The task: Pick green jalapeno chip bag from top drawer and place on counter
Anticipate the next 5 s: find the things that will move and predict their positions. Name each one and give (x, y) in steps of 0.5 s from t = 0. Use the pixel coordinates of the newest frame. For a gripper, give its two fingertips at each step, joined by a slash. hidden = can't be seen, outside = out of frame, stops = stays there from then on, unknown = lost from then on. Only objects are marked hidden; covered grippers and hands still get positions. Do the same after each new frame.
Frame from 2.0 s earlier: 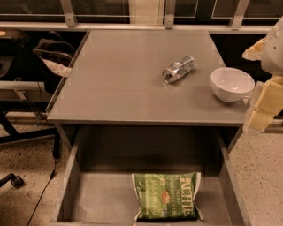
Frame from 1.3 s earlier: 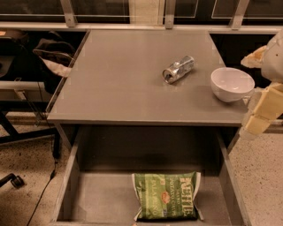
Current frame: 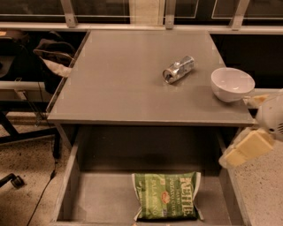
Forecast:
robot gripper: (222, 164)/(246, 101) (219, 167)/(243, 105) (217, 169)/(241, 107) (213, 178)/(241, 122) (209, 187)/(241, 138) (204, 192)/(233, 145) (203, 194)/(231, 147) (196, 198)/(225, 152) (189, 202)/(217, 158) (182, 205)/(208, 164) (175, 209)/(200, 170)

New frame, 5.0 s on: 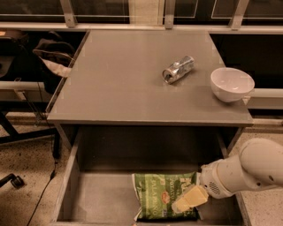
green jalapeno chip bag: (167, 197) (166, 197) (164, 199) (165, 198) (166, 196) (168, 192) (168, 188) (175, 174) (176, 160) (175, 148) (173, 135)
robot gripper: (175, 209)/(200, 170) (171, 211)/(195, 172) (169, 211)/(191, 174) (173, 200)/(184, 183) (174, 195)/(181, 187) (176, 191)/(181, 185) (177, 186)/(183, 181) (182, 174)/(188, 168) (183, 161)/(189, 155) (182, 149)/(189, 142) (181, 136)/(189, 128)

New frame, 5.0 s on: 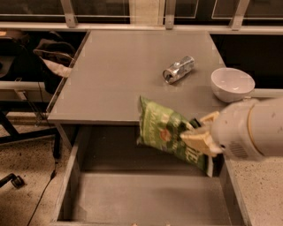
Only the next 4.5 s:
green jalapeno chip bag: (173, 135) (162, 116) (152, 95) (141, 82) (128, 85) (119, 89) (120, 91) (120, 89) (121, 87) (121, 87)
robot gripper: (181, 136)/(189, 128) (168, 116)/(178, 107) (157, 94)/(166, 86) (146, 80)/(153, 73) (134, 83)/(142, 75) (126, 86)/(134, 79) (128, 88)/(136, 81) (128, 86)/(136, 79) (128, 84)/(136, 77) (122, 91)/(141, 72)

